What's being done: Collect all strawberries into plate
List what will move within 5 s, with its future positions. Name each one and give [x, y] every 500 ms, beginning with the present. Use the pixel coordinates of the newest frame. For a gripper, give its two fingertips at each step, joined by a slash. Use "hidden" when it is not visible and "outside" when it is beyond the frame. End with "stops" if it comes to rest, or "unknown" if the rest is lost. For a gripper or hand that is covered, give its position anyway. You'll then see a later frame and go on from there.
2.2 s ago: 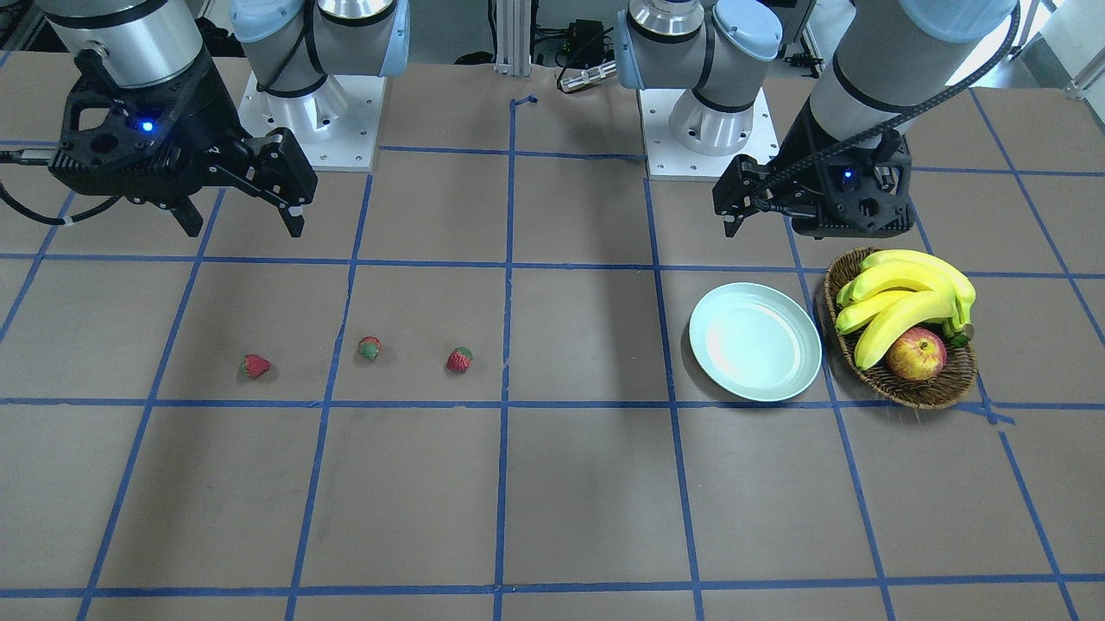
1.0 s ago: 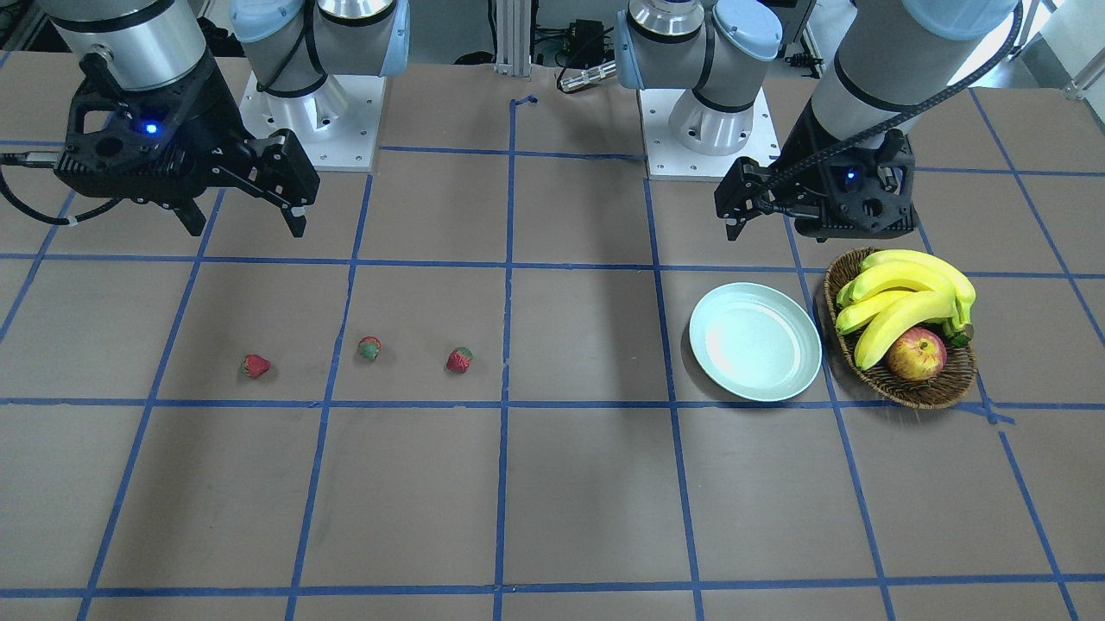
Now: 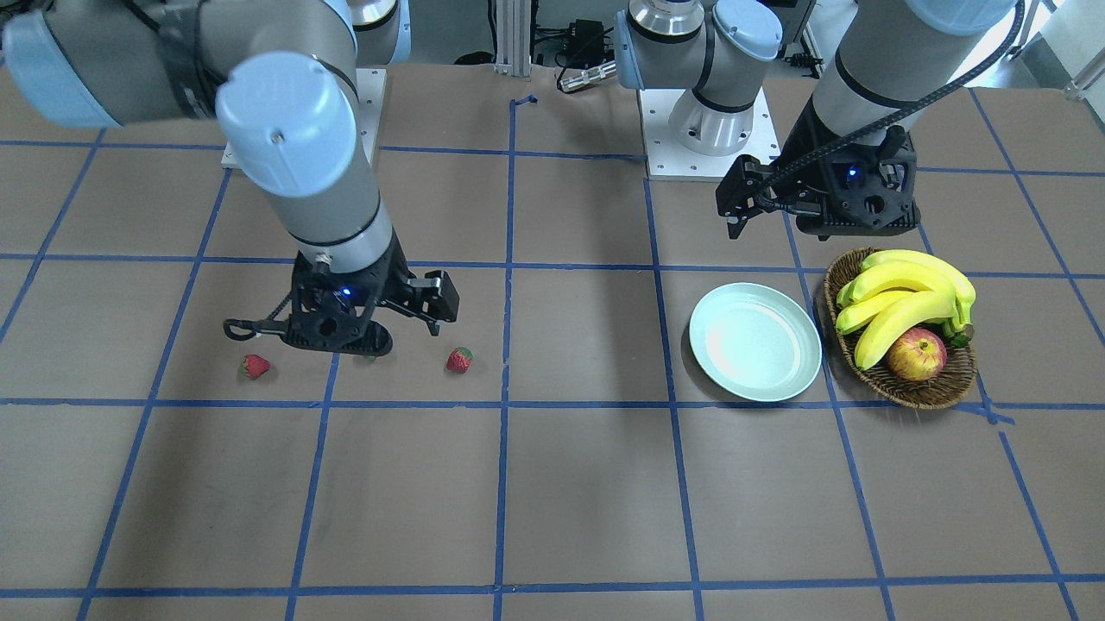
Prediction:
robot's right gripper: [436, 330]/[360, 323] [465, 370]/[401, 364] [476, 377]/[416, 372] [488, 368]/[432, 364] [475, 366]/[450, 364] [489, 368]/[468, 366] [572, 353]/[552, 350] [594, 352]/[570, 349] [594, 356]/[537, 347] [494, 360]/[431, 351] [397, 349]/[339, 344]

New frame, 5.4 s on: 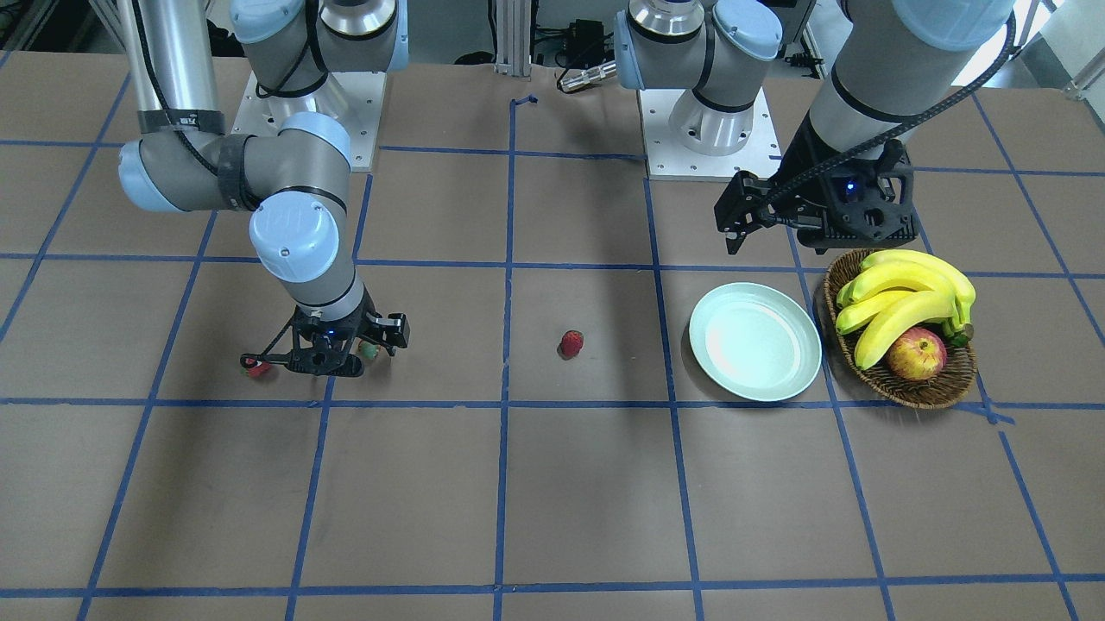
red strawberry with green cap: [370, 348] [408, 351] [447, 353] [494, 355] [549, 357] [551, 361] [543, 365] stops
robot's right gripper: [393, 350]/[342, 346] [382, 350]/[359, 348] [418, 354]/[397, 353] [525, 359]/[505, 355] [567, 357]/[548, 353] [577, 357]/[539, 349] [542, 366]/[480, 355] [386, 369]/[319, 359] [291, 359]/[226, 355] [286, 361]/[227, 359] [271, 364]/[244, 363]

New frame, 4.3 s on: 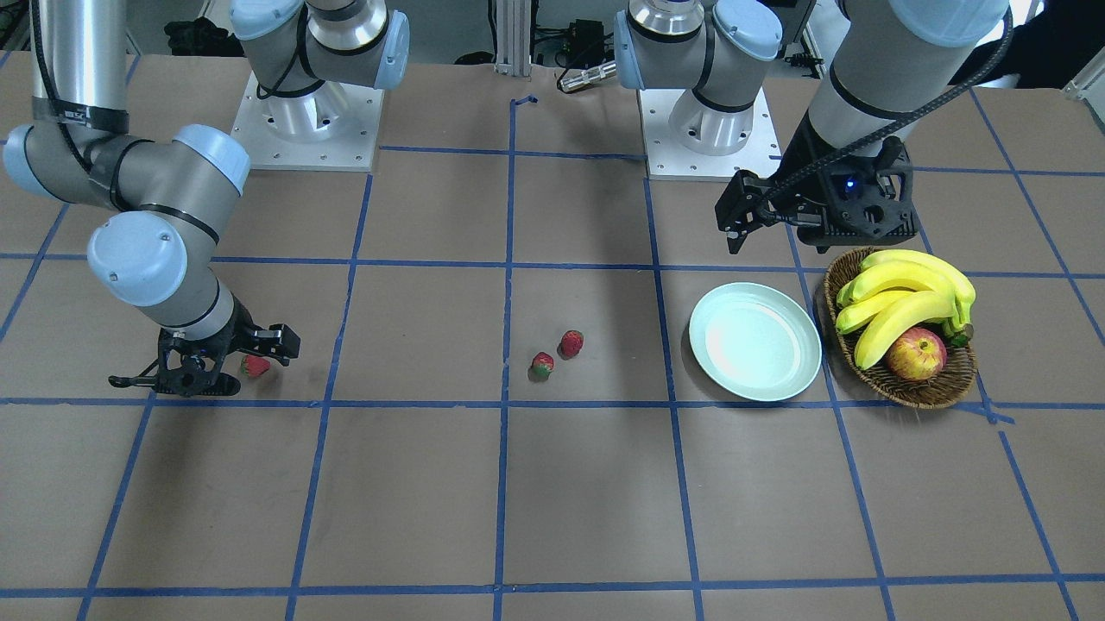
red strawberry: [256, 366] [256, 366] [255, 366] [288, 367] [440, 366] [498, 374] [539, 384] [578, 395] stops
robot's left gripper: [813, 249]/[734, 250] [814, 248]/[735, 249] [814, 246]/[735, 248] [807, 244]/[729, 245] [809, 243]/[731, 244] [809, 243]/[732, 244] [809, 243]/[731, 244] [808, 243]/[731, 245] [808, 244]/[730, 245] [810, 250]/[734, 252] [809, 271]/[734, 274]
robot's right gripper: [287, 360]/[224, 358] [279, 362]/[235, 362] [264, 367]/[240, 366] [297, 364]/[272, 361] [454, 363]/[431, 358] [554, 359]/[532, 355] [577, 359]/[555, 355] [588, 358]/[543, 351] [590, 358]/[536, 349] [561, 348]/[497, 339] [402, 310]/[321, 304]

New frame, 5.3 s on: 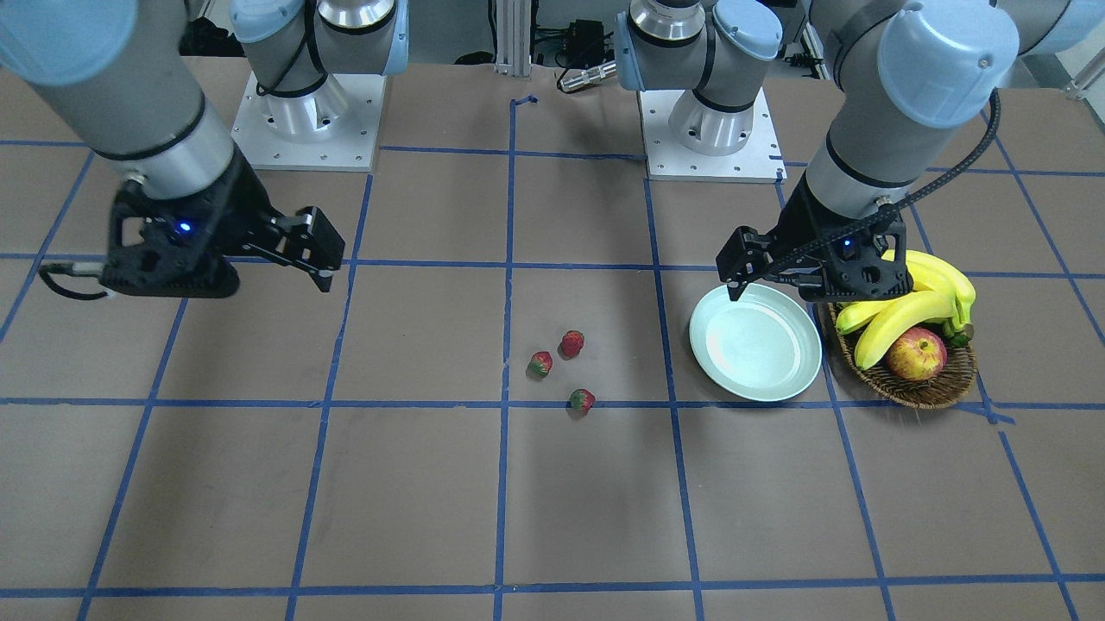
red strawberry: [582, 402] [582, 402] [582, 402] [582, 402] [582, 402] [582, 402] [587, 402] [614, 401] [642, 400] hidden hidden
robot's left gripper: [808, 295]/[733, 299] [764, 353]/[690, 355] [679, 384]/[612, 389] [632, 404]/[570, 404] [624, 406]/[565, 407] [619, 403]/[566, 404] [604, 402]/[570, 403] [595, 403]/[572, 404] [628, 407]/[604, 407] [729, 379]/[704, 379] [785, 340]/[763, 344]
robot's right gripper: [317, 278]/[228, 277] [271, 226]/[177, 225] [277, 219]/[184, 218] [319, 213]/[225, 214] [311, 245]/[214, 245] [306, 243]/[209, 240] [302, 228]/[205, 223] stops

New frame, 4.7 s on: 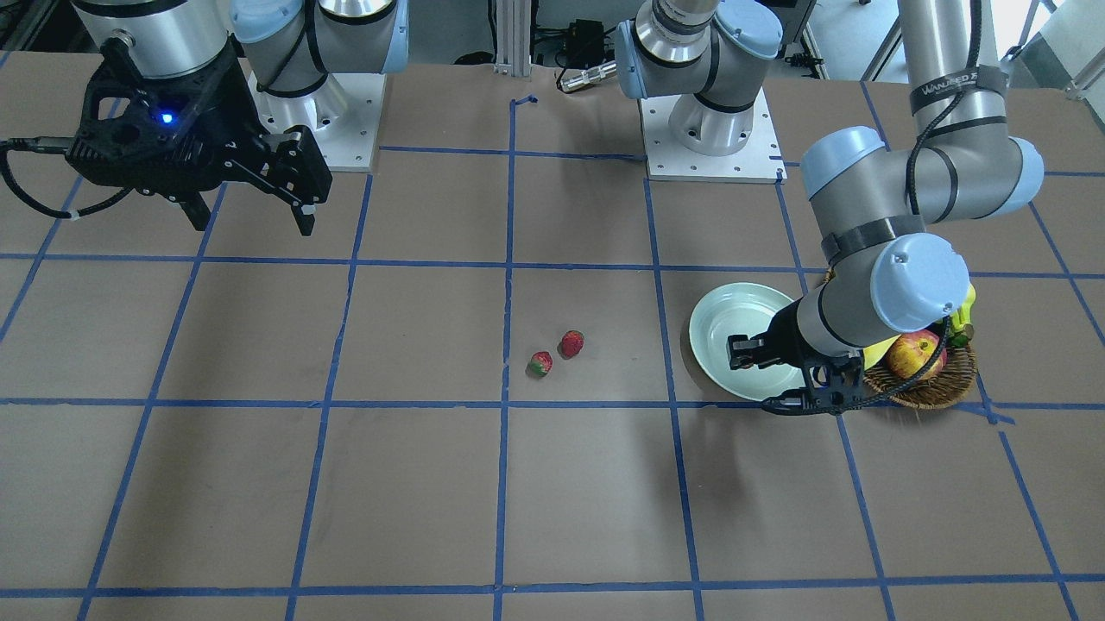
robot's left gripper: [756, 359]/[733, 360] [791, 335]/[771, 340] [788, 327]/[761, 337] [806, 339]/[754, 355] [701, 344]/[644, 350] [633, 348]/[574, 344] [616, 350]/[560, 338] [600, 352]/[545, 337] [593, 351]/[546, 338] [584, 346]/[554, 337] [581, 349]/[561, 344]

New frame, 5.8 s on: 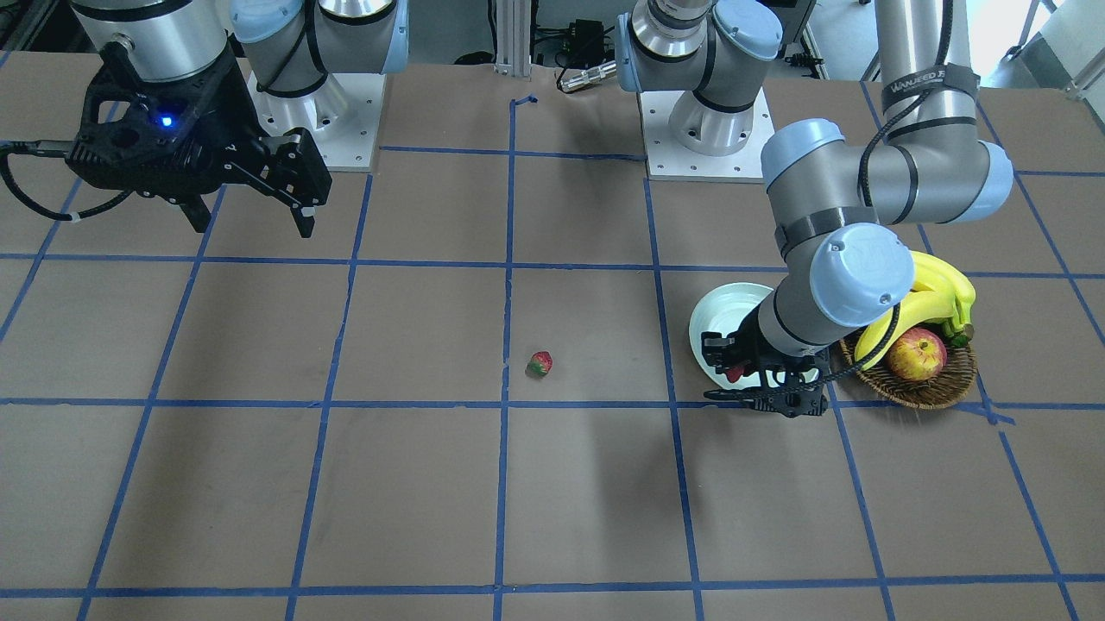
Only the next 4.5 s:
red strawberry: [734, 371] hidden hidden hidden hidden [729, 309] [729, 309] [729, 309] hidden hidden
red strawberry with green cap: [542, 366] [542, 366] [542, 366] [542, 366] hidden hidden hidden hidden hidden [656, 379]
robot's left gripper: [741, 366]/[719, 364] [782, 349]/[759, 349] [798, 344]/[741, 346] [730, 365]/[670, 360] [610, 369]/[548, 354] [569, 367]/[512, 349] [567, 364]/[514, 348] [546, 363]/[524, 357] [577, 374]/[556, 369] [715, 371]/[693, 371]

